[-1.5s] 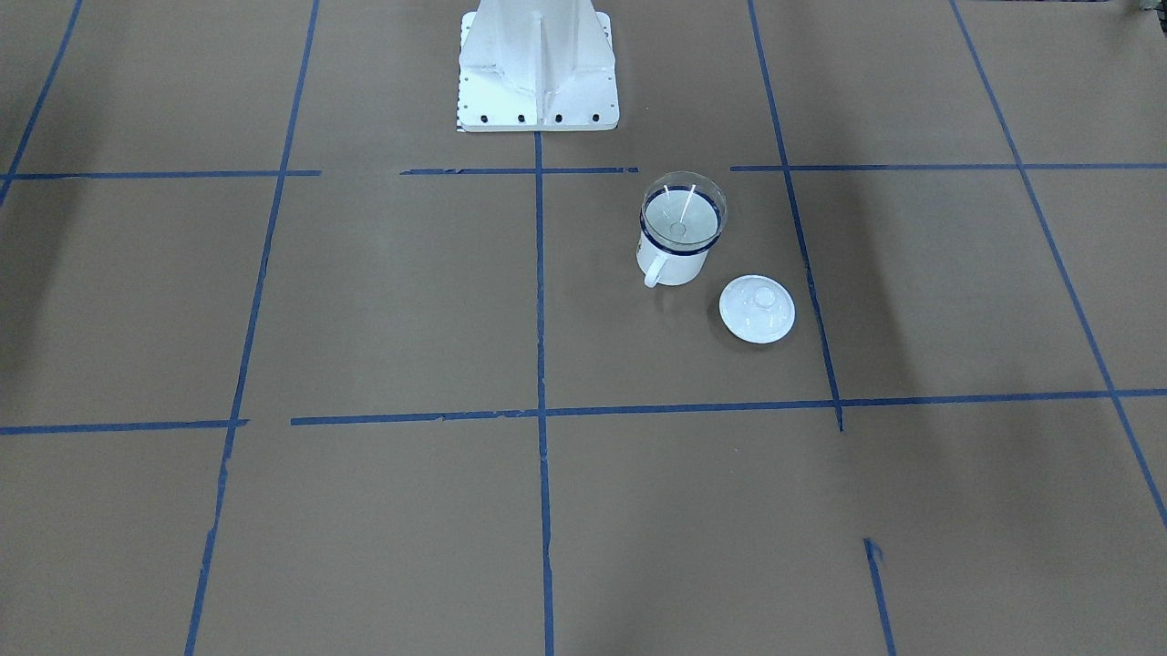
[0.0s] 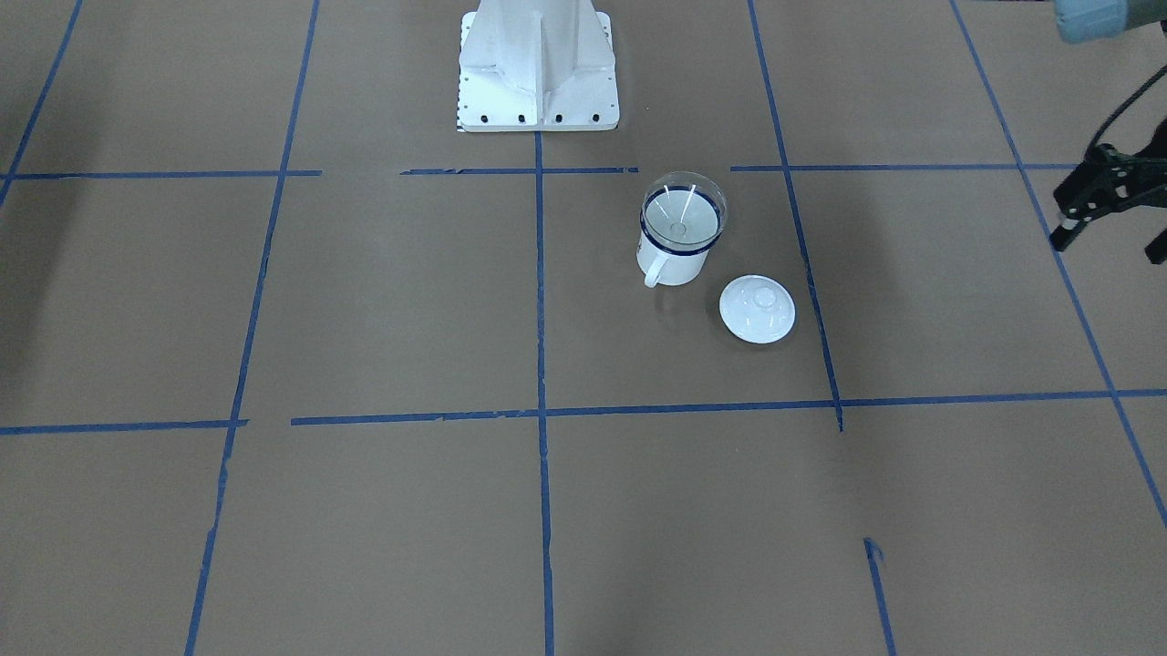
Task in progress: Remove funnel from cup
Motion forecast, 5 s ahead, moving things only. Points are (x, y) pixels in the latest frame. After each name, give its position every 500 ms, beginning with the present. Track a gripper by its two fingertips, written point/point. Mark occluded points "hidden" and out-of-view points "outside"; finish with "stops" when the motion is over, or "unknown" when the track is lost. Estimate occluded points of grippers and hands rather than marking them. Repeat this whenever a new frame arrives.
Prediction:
clear funnel: (682, 213) (682, 213) (682, 213) (682, 215) (682, 218) (683, 222) (683, 224) (677, 213) (671, 202) (685, 222) (731, 293)
robot's left gripper: (1145, 260)/(1056, 248) (906, 243)/(831, 238) (752, 207)/(685, 211) (697, 208)/(640, 215) (672, 223)/(643, 227) (660, 230)/(643, 232) (648, 227)/(645, 227) (634, 214)/(631, 214) (620, 193)/(617, 193) (644, 185)/(641, 185) (706, 232)/(703, 232)

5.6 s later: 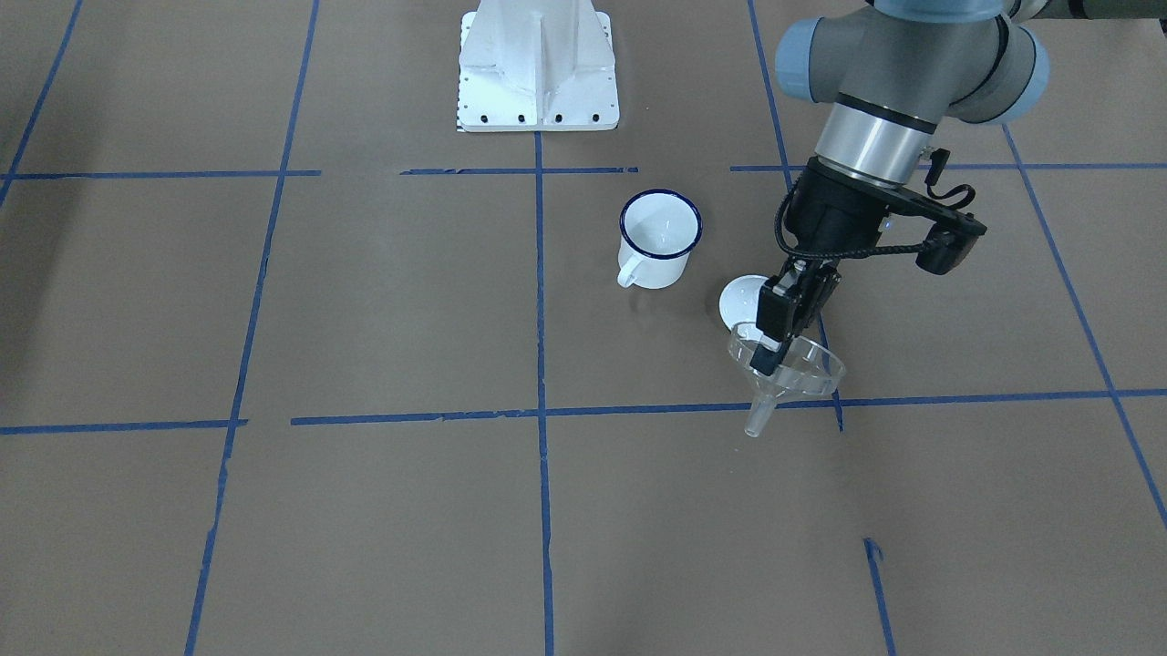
clear funnel: (782, 374) (760, 427) (743, 448) (752, 458) stops
robot's left gripper: (763, 367)/(761, 368) (775, 446)/(775, 448) (736, 444)/(736, 445) (756, 457)/(756, 459) (759, 453)/(758, 463) (759, 434)/(747, 456) (755, 364)/(718, 383) (782, 306)/(725, 318) (796, 305)/(735, 311) stops

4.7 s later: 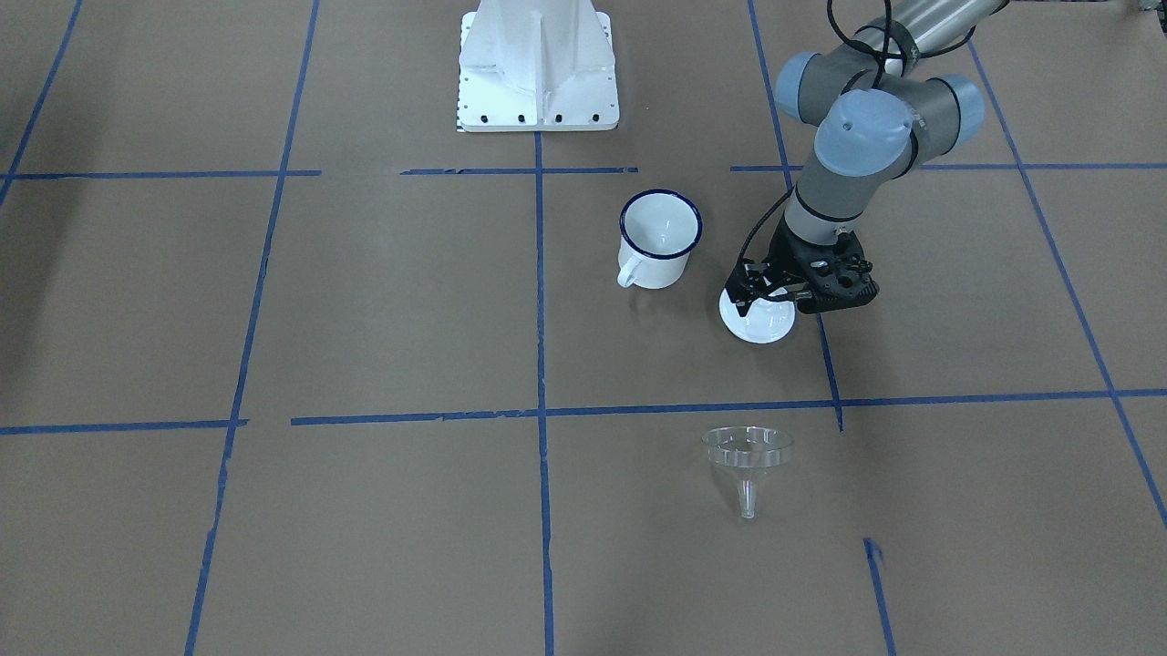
round white lid: (757, 310) (757, 310) (757, 310) (757, 310) (757, 309) (756, 304) (755, 299) (751, 269) (744, 222) (715, 214) (685, 209)
robot's left gripper: (802, 303)/(743, 312) (795, 302)/(741, 311) (786, 305)/(745, 312) (781, 307)/(750, 313) (779, 306)/(750, 311) (774, 303)/(747, 307) (774, 300)/(752, 303) (779, 268)/(756, 272) (769, 212)/(745, 217) (723, 196)/(699, 200) (692, 197)/(668, 201)

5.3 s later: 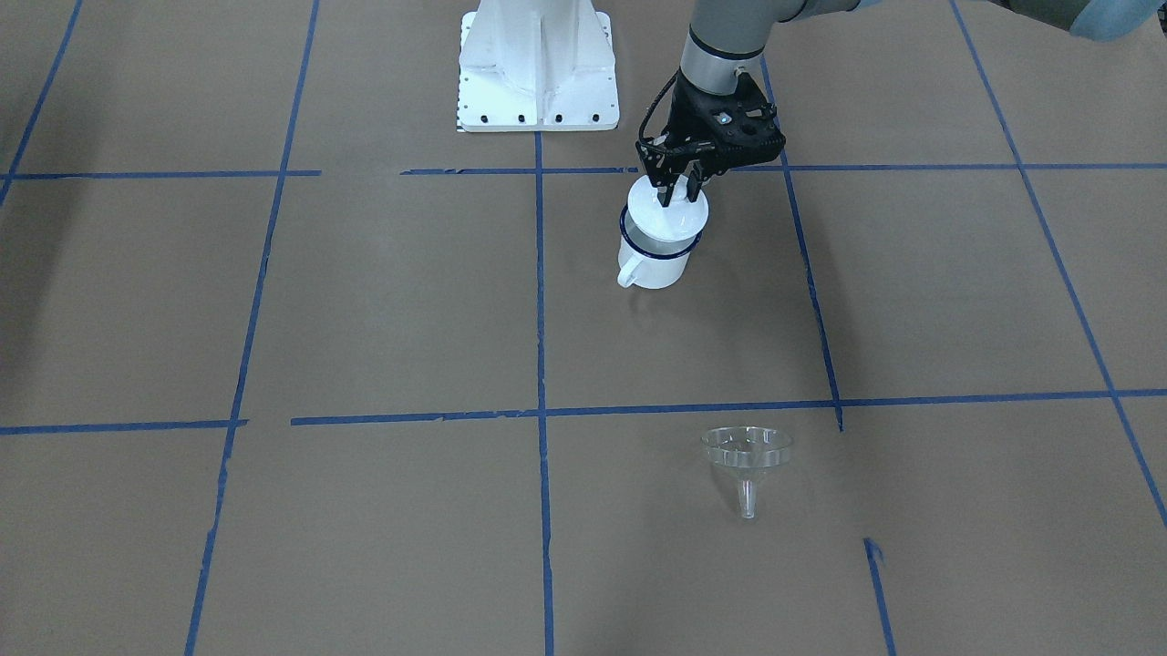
robot's left gripper: (689, 199)/(666, 203) (681, 204)/(658, 208) (678, 206)/(655, 210) (680, 207)/(657, 211) (682, 207)/(656, 211) (701, 196)/(639, 206) (698, 194)/(636, 204) (680, 183)/(619, 192) (664, 181)/(603, 188) stops

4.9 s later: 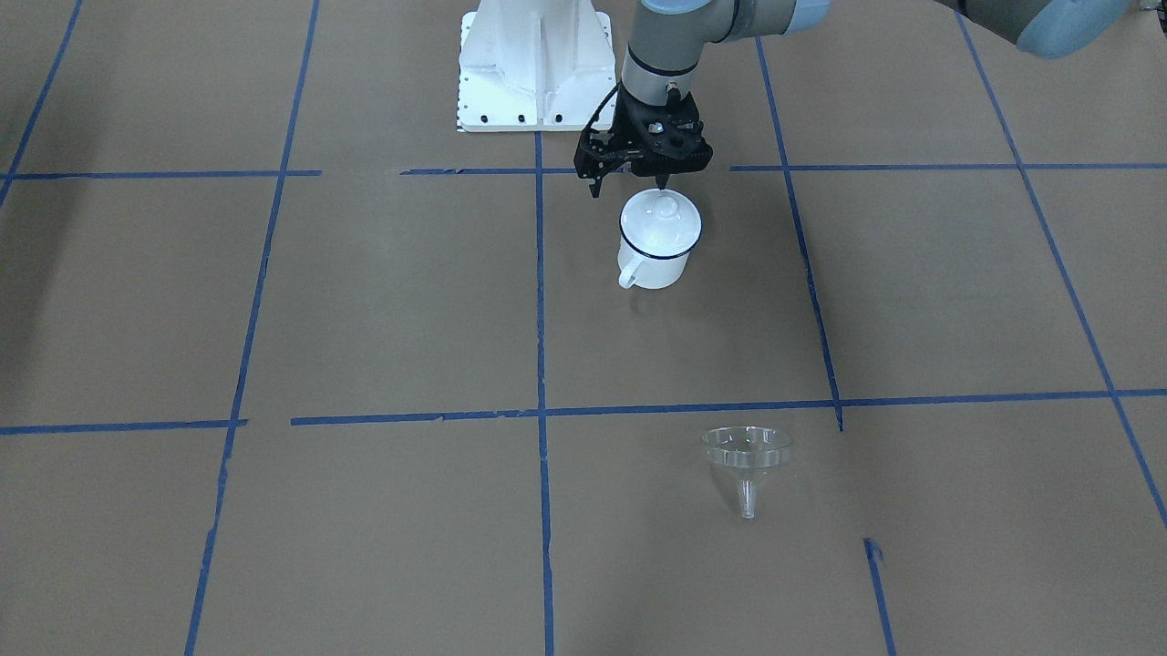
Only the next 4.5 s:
robot's left gripper: (658, 187)/(598, 193) (693, 182)/(629, 187) (813, 197)/(743, 199) (998, 241)/(913, 234) outside/(1139, 292) outside outside stops

